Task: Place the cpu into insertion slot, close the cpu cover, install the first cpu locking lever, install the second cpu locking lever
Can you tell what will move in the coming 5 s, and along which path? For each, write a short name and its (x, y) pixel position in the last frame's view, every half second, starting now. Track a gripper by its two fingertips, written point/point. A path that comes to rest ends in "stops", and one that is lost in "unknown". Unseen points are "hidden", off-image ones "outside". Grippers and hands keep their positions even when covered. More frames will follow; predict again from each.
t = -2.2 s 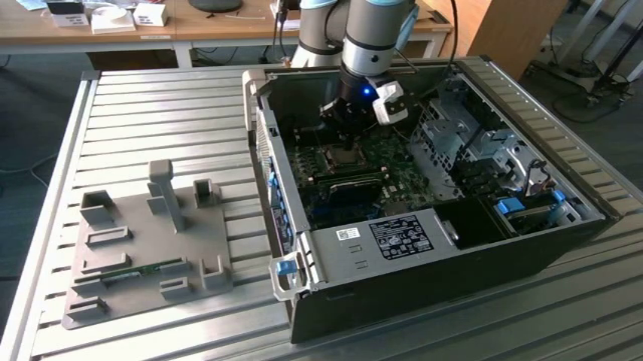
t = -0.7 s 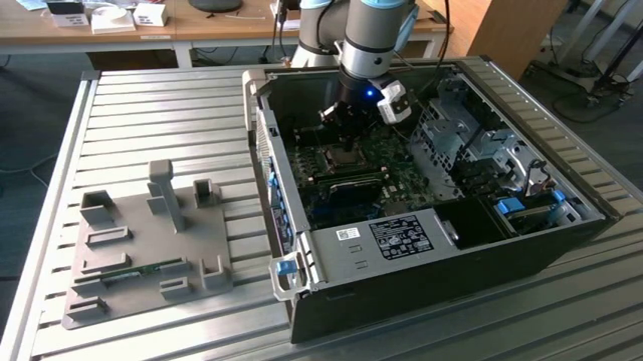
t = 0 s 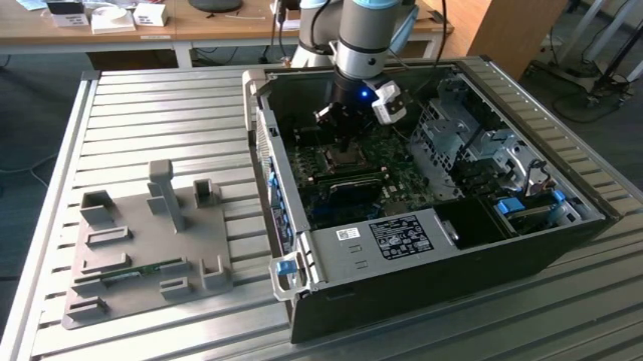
gripper: (345, 148)/(344, 148) (341, 149)/(341, 149) (339, 150)/(339, 151) (337, 152)/(336, 152) (335, 153)/(335, 153) (335, 153)/(335, 153) stops

